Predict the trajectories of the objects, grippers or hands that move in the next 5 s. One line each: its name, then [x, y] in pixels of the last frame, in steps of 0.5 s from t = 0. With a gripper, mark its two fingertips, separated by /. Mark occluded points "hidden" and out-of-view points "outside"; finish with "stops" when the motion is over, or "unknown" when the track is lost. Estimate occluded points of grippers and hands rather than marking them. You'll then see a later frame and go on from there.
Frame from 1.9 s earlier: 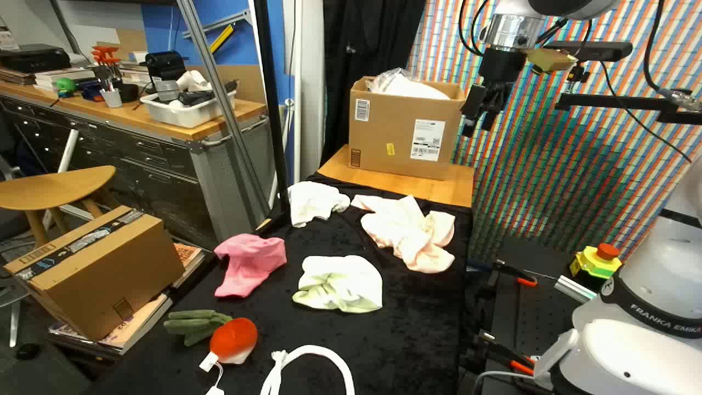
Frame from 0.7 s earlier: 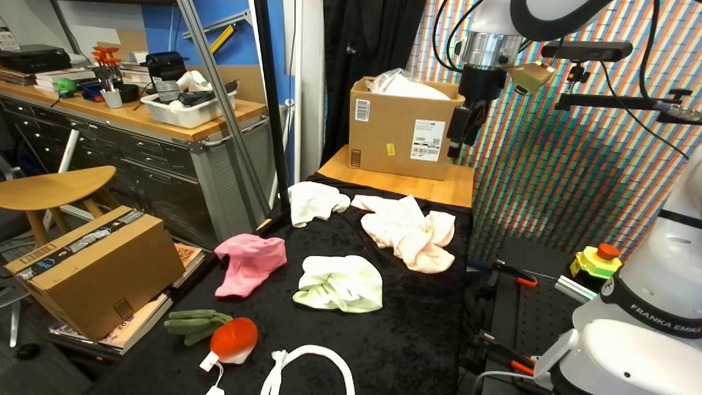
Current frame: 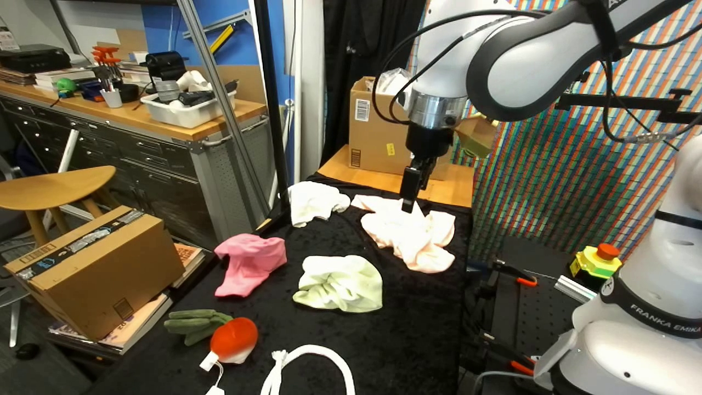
gripper: [420, 187]/[408, 209] [387, 211]/[373, 237] [346, 244]/[327, 275] [318, 286]/[292, 318] [298, 326]/[263, 357] [297, 355]/[264, 390] [292, 366]/outside [282, 366]/outside [276, 367]/outside [265, 377]/outside [252, 383]/[248, 387]

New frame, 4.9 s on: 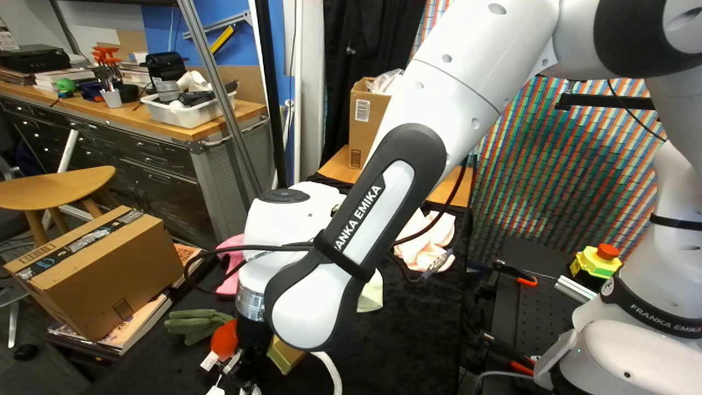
white rope: [291, 376] [295, 360] [308, 331] [332, 282] [356, 233] [366, 222] [358, 240] [349, 255] stops
gripper: [253, 384]/[248, 388] [259, 360]/[255, 365] [297, 271]/[294, 274] [336, 198]/[333, 200] [368, 172]/[366, 174] [372, 181]/[370, 183] [363, 203]/[361, 205] [352, 204]/[340, 214] [343, 199]/[322, 222] [313, 204]/[294, 232] [277, 238]/[256, 273]

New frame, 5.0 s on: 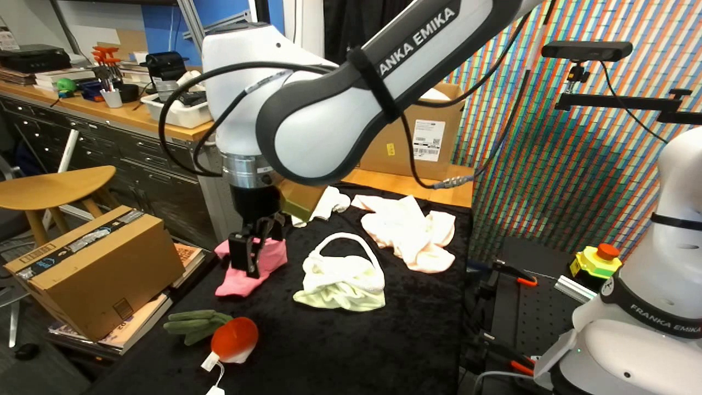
red plush radish with green leaves: [217, 335] [217, 335] [217, 335] [218, 333] [224, 331] [238, 316] [263, 264] [306, 240] [322, 252] [335, 259] [342, 263]
gripper: [277, 238]/[256, 273] [252, 284]/[224, 323] [246, 302]/[217, 341] [243, 312]/[221, 341] [242, 323]/[236, 331] [250, 306]/[246, 313] [274, 247]/[271, 253] [319, 226]/[316, 230] [334, 241]/[332, 245] [353, 259]/[351, 263] [357, 257]/[350, 269]

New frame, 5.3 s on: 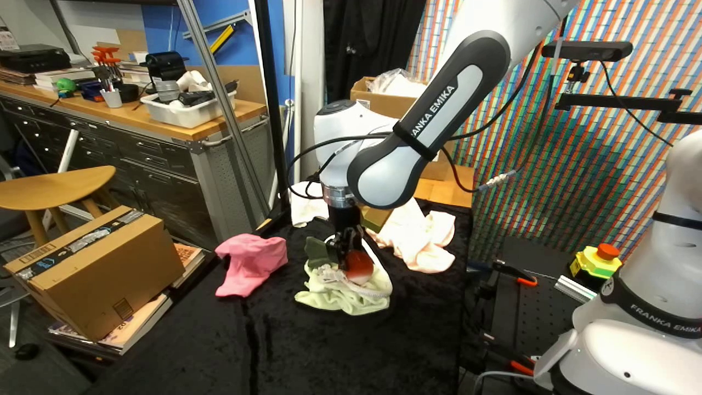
pink cloth: [250, 263] [250, 263] [250, 263] [250, 263] [250, 263] [251, 263] [253, 263] [260, 261] [274, 250] [298, 253] [323, 256]
gripper: [357, 248]/[344, 267] [340, 220]/[323, 244] [305, 205]/[288, 230] [274, 220]/[256, 247] [269, 233]/[251, 258] [270, 234]/[252, 258] [268, 241]/[259, 254] [276, 248]/[274, 251] [288, 233]/[287, 236] [311, 215]/[310, 218] [349, 224]/[347, 226]

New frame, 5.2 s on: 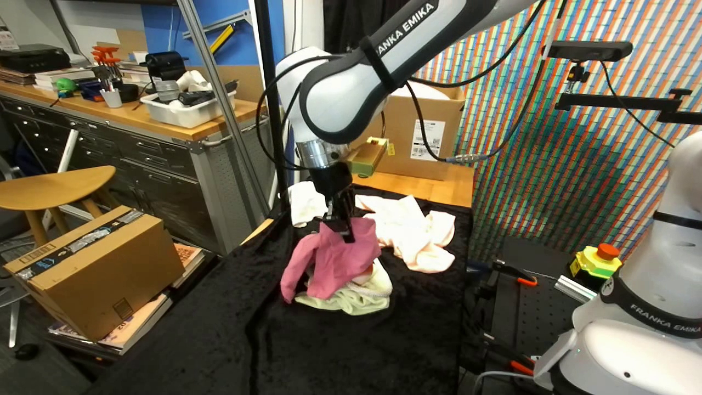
pink cloth: [332, 257] [328, 260] [325, 264] stops
gripper: [352, 238]/[351, 240] [335, 267]/[332, 273] [341, 255]/[327, 273] [341, 229]/[322, 250] [349, 204]/[328, 220] [381, 195]/[356, 203] [406, 211]/[379, 214] [421, 223]/[393, 226] [424, 237]/[396, 241] [420, 240]/[393, 245] [415, 244]/[400, 246]

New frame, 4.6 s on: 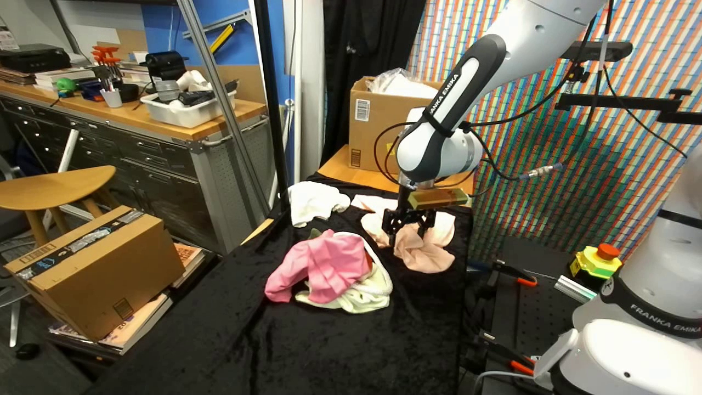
gripper: [418, 240]/[393, 245] [414, 244]/[403, 246] [404, 244]/[401, 244] [378, 219]/[375, 219] [359, 197]/[357, 197] [352, 190]/[348, 190] [379, 194]/[362, 195] [416, 210]/[391, 210] [440, 215]/[413, 216] [458, 211]/[431, 214] [454, 215]/[427, 218]

